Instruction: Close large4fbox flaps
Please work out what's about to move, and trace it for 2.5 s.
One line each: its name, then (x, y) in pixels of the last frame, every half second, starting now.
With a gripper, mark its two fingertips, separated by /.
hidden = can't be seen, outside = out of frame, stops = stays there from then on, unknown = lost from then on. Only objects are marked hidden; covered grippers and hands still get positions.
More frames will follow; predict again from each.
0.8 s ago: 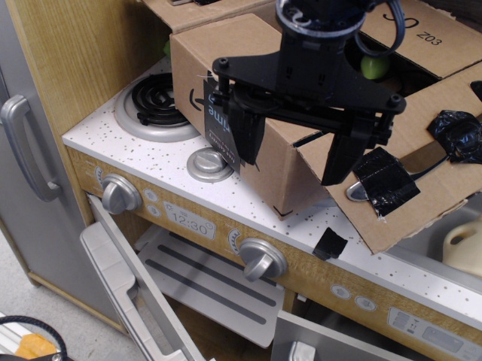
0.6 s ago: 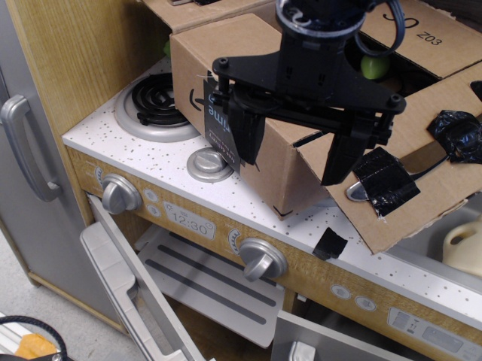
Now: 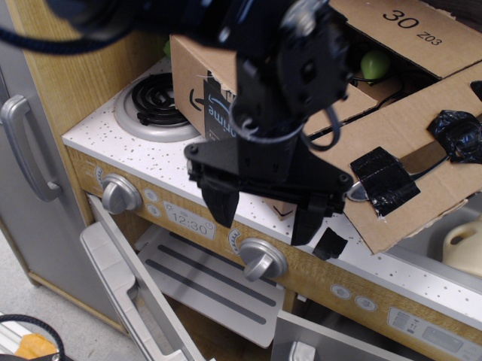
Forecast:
cardboard box flap with taped knife: (413, 156) (413, 156) (419, 153) (414, 127) (410, 102) (407, 81)
black robot gripper: (226, 227)/(298, 245) (262, 232)/(327, 254) (289, 235)/(352, 255) (285, 192)/(347, 217) (282, 150)/(343, 179) (279, 116)/(340, 149)

